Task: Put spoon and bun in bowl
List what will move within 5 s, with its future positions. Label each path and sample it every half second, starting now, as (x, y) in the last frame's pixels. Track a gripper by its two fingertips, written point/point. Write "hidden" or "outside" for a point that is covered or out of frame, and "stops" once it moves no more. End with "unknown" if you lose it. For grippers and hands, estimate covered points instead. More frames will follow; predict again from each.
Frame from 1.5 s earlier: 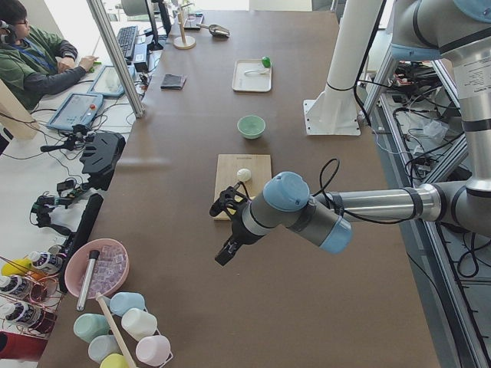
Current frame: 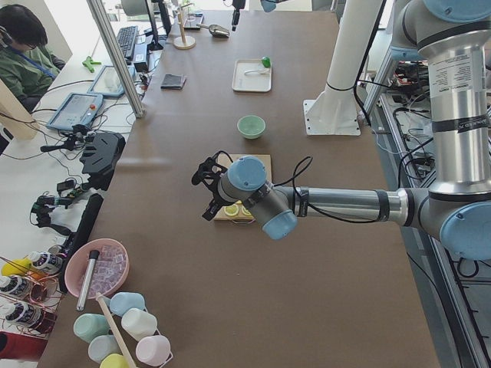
white spoon: (257, 71) (257, 71) (257, 71) (257, 71) (257, 72) (256, 73) (254, 87) (252, 103) (250, 114) (249, 118) (247, 122)
robot's left gripper: (209, 212)/(224, 191) (212, 207)/(226, 187) (211, 207)/(226, 186) (211, 207)/(226, 187) (211, 207)/(225, 187) (211, 207)/(225, 187) (211, 207)/(225, 186) (211, 207)/(225, 186) (211, 207)/(226, 186) (211, 205)/(225, 185) (209, 190)/(223, 170)
robot's right gripper: (232, 34)/(231, 29) (237, 55)/(237, 48) (245, 69)/(245, 62) (249, 74)/(249, 69) (250, 74)/(249, 71) (248, 75)/(248, 73) (242, 83)/(243, 81) (242, 100)/(244, 99) (244, 116)/(246, 115) (244, 119)/(247, 116) (231, 104)/(240, 97)

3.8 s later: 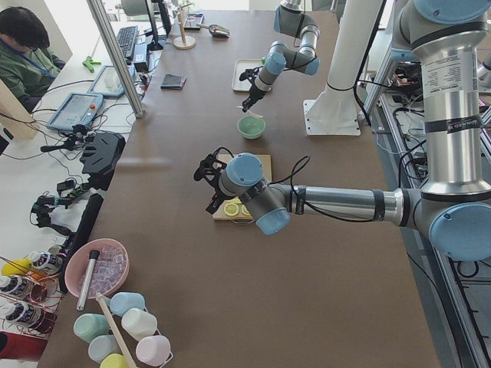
white spoon: (251, 113) (249, 117) (248, 121) (247, 123) (247, 123) (247, 123) hidden hidden hidden (245, 123) (245, 123)
white bun: hidden hidden hidden hidden hidden (244, 175) hidden hidden hidden (253, 130) (253, 130)
robot's left gripper: (211, 207)/(226, 186) (211, 206)/(226, 186) (210, 198)/(224, 178) (212, 179)/(225, 161) (227, 174)/(239, 159) (236, 181)/(246, 168) (239, 175)/(243, 170) (238, 142)/(240, 139) (249, 115)/(250, 113) (249, 116)/(256, 103) (248, 117)/(256, 102)
robot's right gripper: (243, 111)/(245, 110) (245, 119)/(247, 117) (237, 114)/(245, 108) (224, 85)/(232, 77) (216, 57)/(219, 49) (215, 44)/(217, 37) stops

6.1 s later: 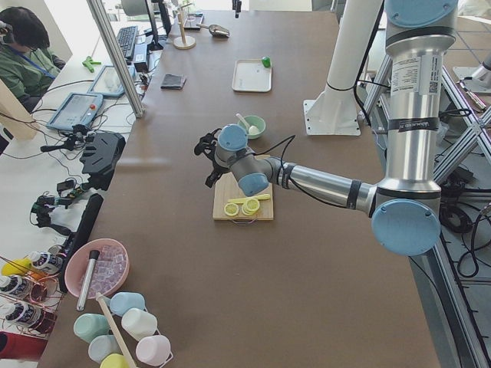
robot's left gripper: (213, 183)/(226, 167) (196, 220)/(214, 202) (212, 273)/(227, 250) (221, 274)/(231, 249) (226, 255)/(236, 229) (226, 269)/(236, 240) stops
robot's right gripper: (234, 19)/(231, 12) (244, 13)/(241, 7) (247, 13)/(244, 7) (247, 13)/(244, 7) (250, 13)/(248, 6) stops

